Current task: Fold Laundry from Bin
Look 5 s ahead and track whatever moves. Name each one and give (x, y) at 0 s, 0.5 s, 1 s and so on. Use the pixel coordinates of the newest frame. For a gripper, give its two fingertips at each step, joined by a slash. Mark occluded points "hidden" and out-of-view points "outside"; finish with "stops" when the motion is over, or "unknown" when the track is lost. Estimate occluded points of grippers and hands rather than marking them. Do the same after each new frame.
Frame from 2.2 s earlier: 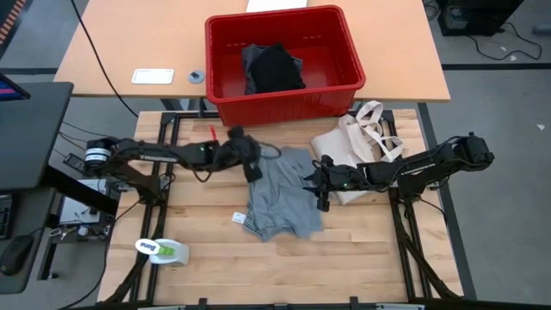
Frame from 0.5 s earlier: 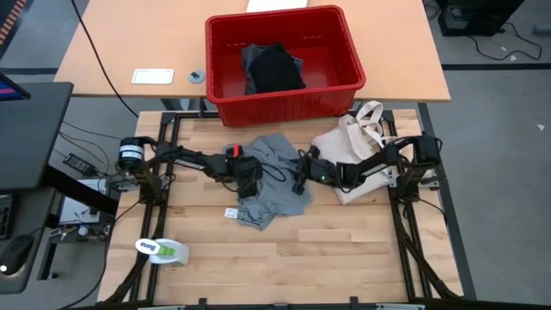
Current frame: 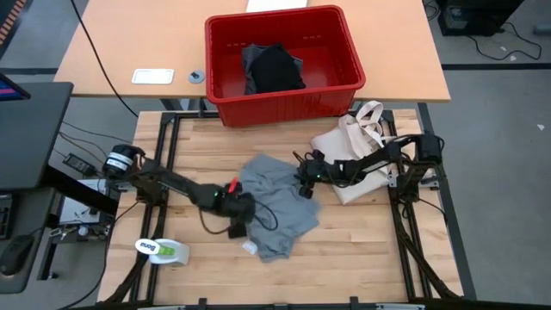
grey boxer shorts: (275, 205) (278, 207) (275, 206) (277, 212) (282, 214) (283, 214) (284, 214) (283, 213) (278, 211) (263, 186) (256, 175)
robot's left gripper: (245, 207)/(246, 217) (261, 186)/(262, 196) (261, 162)/(262, 171) (264, 133)/(266, 142) (273, 200)/(270, 210) (277, 235)/(272, 247) (278, 240)/(268, 251) (270, 246)/(269, 247) (265, 232)/(265, 232) (232, 174)/(232, 175) (230, 166)/(231, 167)
robot's right gripper: (297, 178)/(300, 171) (290, 192)/(291, 184) (285, 216)/(285, 208) (287, 231)/(286, 223) (296, 213)/(296, 204) (307, 198)/(309, 189) (311, 200)/(313, 192) (310, 207)/(312, 198) (311, 214)/(311, 205) (305, 213)/(305, 205) (300, 218)/(300, 210)

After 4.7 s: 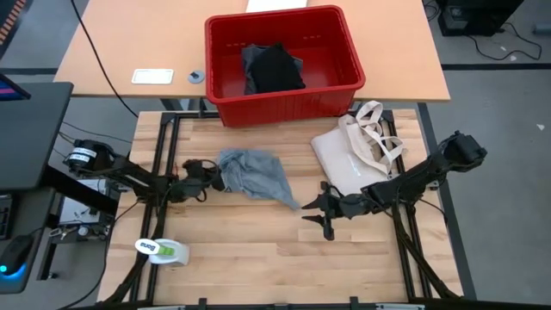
grey boxer shorts: (254, 176) (257, 175) (256, 174) (255, 173) (255, 171) (254, 171) (254, 169) (251, 167) (251, 170) (264, 192) (263, 199)
robot's left gripper: (223, 167)/(223, 167) (227, 162)/(230, 164) (221, 151)/(233, 160) (228, 153)/(238, 167) (240, 157)/(246, 168) (239, 136)/(244, 143) (253, 177)/(254, 188) (225, 160)/(229, 168) (218, 174)/(221, 183) (232, 200)/(232, 210) (251, 209)/(250, 219)
robot's right gripper: (302, 217)/(302, 208) (301, 219)/(301, 211) (301, 220)/(301, 211) (301, 219)/(301, 210) (299, 220)/(298, 212) (297, 221)/(297, 212) (295, 220)/(294, 211) (272, 207)/(273, 198) (281, 166)/(285, 160) (273, 188)/(274, 180) (279, 228)/(276, 220)

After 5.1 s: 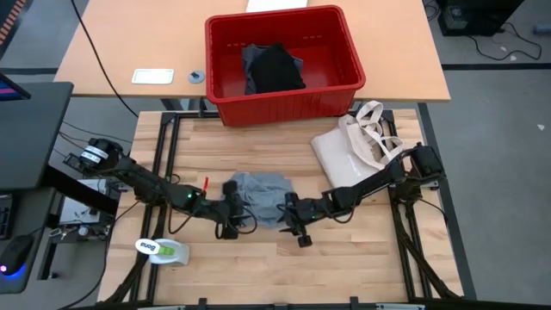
grey boxer shorts: (262, 200) (277, 187) (280, 182) (280, 187) (280, 201) (292, 216) stops
robot's left gripper: (251, 205)/(251, 216) (250, 195)/(252, 205) (250, 196)/(251, 206) (240, 168)/(245, 176) (252, 166)/(257, 175) (255, 174)/(259, 184) (266, 197)/(266, 208) (269, 234)/(265, 244) (274, 243)/(263, 254) (278, 230)/(268, 240) (269, 238)/(269, 239)
robot's right gripper: (280, 231)/(278, 222) (302, 183)/(306, 177) (295, 188)/(299, 181) (272, 201)/(275, 193) (261, 223)/(259, 215) (297, 249)/(293, 241) (315, 234)/(315, 226) (313, 249)/(311, 241) (317, 254)/(315, 238) (315, 252)/(314, 236) (313, 250)/(313, 237)

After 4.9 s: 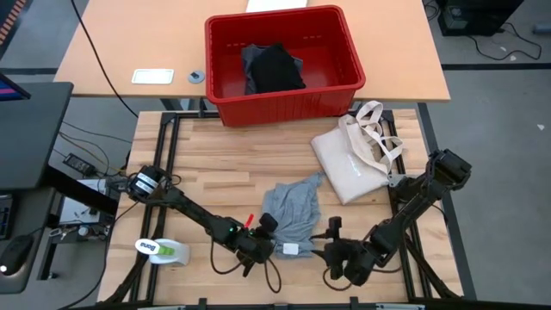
grey boxer shorts: (291, 217) (290, 216) (290, 216) (291, 221) (293, 234) (295, 246) (295, 248) (293, 234) (290, 226) (287, 224) (284, 219)
robot's left gripper: (271, 239)/(270, 239) (268, 237)/(268, 238) (268, 234)/(267, 235) (270, 239)/(270, 240) (272, 253)/(272, 254) (280, 274)/(279, 275) (277, 231)/(277, 232) (263, 216)/(263, 219) (248, 207)/(249, 217) (260, 227)/(260, 237) (256, 182)/(258, 191)
robot's right gripper: (312, 250)/(312, 237) (316, 259)/(312, 246) (307, 254)/(300, 241) (302, 251)/(296, 240) (300, 258)/(299, 256) (307, 273)/(306, 269) (289, 224)/(289, 221) (281, 208)/(281, 200) (282, 196)/(284, 182) (299, 233)/(301, 219) (315, 234)/(317, 221)

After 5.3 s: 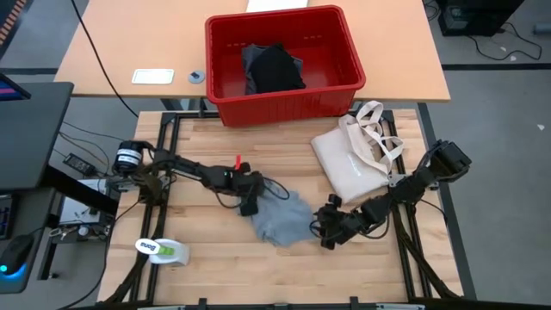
grey boxer shorts: (282, 215) (287, 216) (292, 216) (295, 216) (297, 215) (297, 208) (293, 190) (293, 187) (295, 181) (289, 180) (275, 184)
robot's left gripper: (253, 189)/(254, 198) (267, 215)/(266, 224) (267, 222)/(266, 232) (272, 211)/(273, 221) (273, 202)/(273, 210) (273, 242)/(268, 251) (277, 223)/(275, 232) (279, 213)/(278, 223) (282, 206)/(282, 207) (265, 183)/(265, 183) (256, 168)/(257, 168)
robot's right gripper: (311, 226)/(314, 214) (308, 208)/(312, 196) (312, 194)/(318, 183) (288, 236)/(290, 224) (302, 227)/(304, 216) (308, 212)/(311, 202) (307, 199)/(313, 190) (308, 205)/(313, 196) (306, 209)/(311, 199) (302, 226)/(306, 215) (310, 230)/(313, 219)

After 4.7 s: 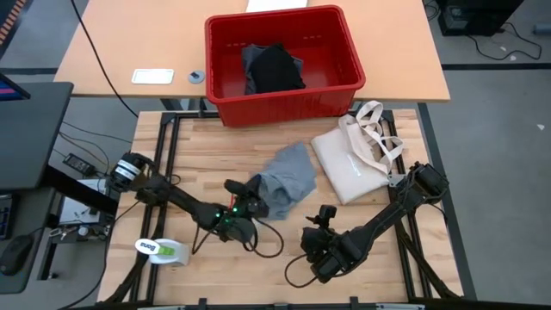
grey boxer shorts: (285, 181) (268, 187) (264, 181) (252, 138) (272, 209) (273, 227) (280, 230) (302, 235) stops
robot's left gripper: (260, 174)/(260, 174) (266, 172)/(267, 172) (253, 128)/(254, 128) (250, 120)/(250, 120) (267, 159)/(267, 159) (275, 197)/(275, 197) (267, 196)/(267, 210) (259, 216)/(257, 231) (272, 224)/(272, 237) (278, 228)/(277, 236) (274, 242)/(274, 242)
robot's right gripper: (304, 228)/(308, 217) (310, 229)/(312, 218) (297, 230)/(300, 219) (278, 234)/(280, 223) (284, 202)/(291, 189) (273, 207)/(276, 193) (287, 209)/(287, 209) (321, 224)/(321, 222) (318, 226)/(318, 225) (316, 229)/(316, 227) (334, 219)/(336, 208)

